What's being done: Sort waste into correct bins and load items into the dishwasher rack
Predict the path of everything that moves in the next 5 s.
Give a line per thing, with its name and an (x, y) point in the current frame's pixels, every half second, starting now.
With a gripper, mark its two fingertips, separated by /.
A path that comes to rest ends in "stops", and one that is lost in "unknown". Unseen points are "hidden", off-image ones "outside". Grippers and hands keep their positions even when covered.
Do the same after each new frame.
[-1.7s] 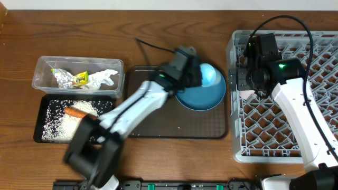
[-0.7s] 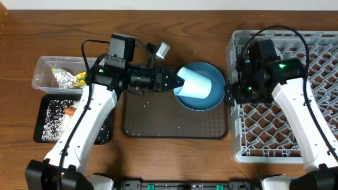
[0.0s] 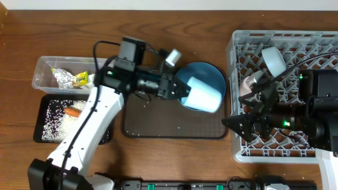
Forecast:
light blue cup: (202, 96) (208, 101) (209, 102) (209, 103) (209, 103) (209, 102) (208, 102) (207, 101) (206, 100) (205, 99) (205, 98)
robot's left gripper: (195, 94)/(195, 94) (202, 99)/(202, 99) (202, 99)/(202, 99) (202, 100)/(203, 100) (202, 100)/(203, 100) (202, 99)/(203, 99) (202, 99)/(202, 100) (199, 103)/(200, 103) (199, 104)/(200, 104) (200, 103)/(201, 103) (195, 100)/(199, 101)
robot's right gripper: (223, 121)/(238, 101) (218, 123)/(229, 102) (216, 118)/(220, 102) (216, 119)/(219, 104) (216, 119)/(219, 103) (216, 119)/(219, 103) (216, 117)/(219, 102) (215, 112)/(218, 99) (215, 111)/(219, 99) (215, 110)/(219, 97) (215, 105)/(219, 93)

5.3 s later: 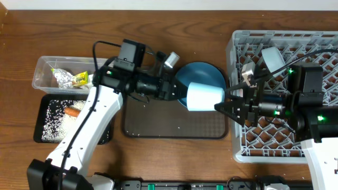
light blue cup: (205, 97) (232, 98) (258, 98) (261, 108) (261, 113) (256, 111) (254, 112) (253, 112) (252, 112) (252, 112) (255, 109)
robot's left gripper: (187, 93)/(191, 93) (152, 90)/(171, 89) (141, 88)/(165, 87) (135, 87)/(160, 86) (133, 87)/(158, 86) (133, 87)/(158, 86) (133, 87)/(158, 86) (132, 86)/(158, 86) (129, 83)/(155, 82) (127, 80)/(153, 79) (124, 76)/(151, 76)
robot's right gripper: (215, 105)/(220, 94) (225, 98)/(236, 93) (259, 103)/(277, 104) (264, 117)/(283, 119) (260, 113)/(278, 116) (254, 111)/(270, 113) (252, 112)/(268, 114) (249, 111)/(271, 114) (246, 102)/(264, 104) (218, 90)/(234, 88) (186, 89)/(202, 84)

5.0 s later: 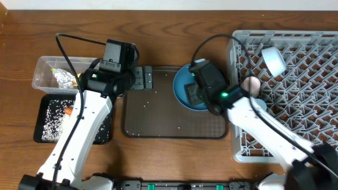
large dark blue bowl: (200, 86) (201, 85) (200, 85) (227, 65) (253, 45) (290, 54) (301, 68) (301, 72) (299, 75) (309, 83) (310, 99)
robot's right gripper: (186, 89)/(202, 84) (170, 94)/(183, 89) (174, 93)/(175, 93) (170, 82)/(170, 82) (221, 58)/(221, 58) (281, 56)/(281, 56) (305, 63)/(305, 63) (298, 68)/(298, 68) (307, 73)/(307, 73) outside/(336, 87) outside

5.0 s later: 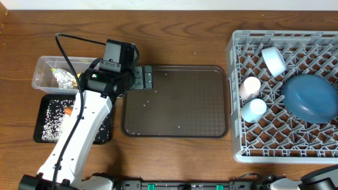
robot's right gripper: outside (328, 73)/(325, 82) (232, 81)/(245, 81) (204, 103)/(228, 95) (204, 103)/(228, 94) (204, 103)/(228, 94) (208, 100)/(234, 90) (235, 115)/(266, 99) (255, 139)/(290, 125) (266, 137)/(306, 128) (253, 109)/(288, 103)

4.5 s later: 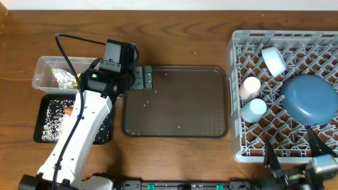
robot's left gripper: (123, 76)/(150, 76) (123, 76)/(150, 76) (123, 76)/(150, 76) (123, 76)/(150, 76) (123, 76)/(150, 76) (123, 76)/(150, 76) (123, 76)/(150, 76) (110, 72)/(141, 72) (73, 103)/(111, 111) (78, 123)/(113, 131) (91, 116)/(122, 119)
robot's right gripper: (266, 137)/(306, 128) (253, 109)/(288, 103) (248, 105)/(280, 101) (243, 108)/(273, 105) stops

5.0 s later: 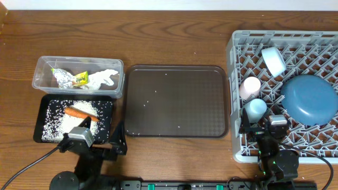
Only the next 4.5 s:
robot's left gripper: (91, 116)/(122, 119) (94, 99)/(124, 104) (103, 101)/(130, 105) (97, 106)/(124, 107) (102, 106)/(130, 110) stops

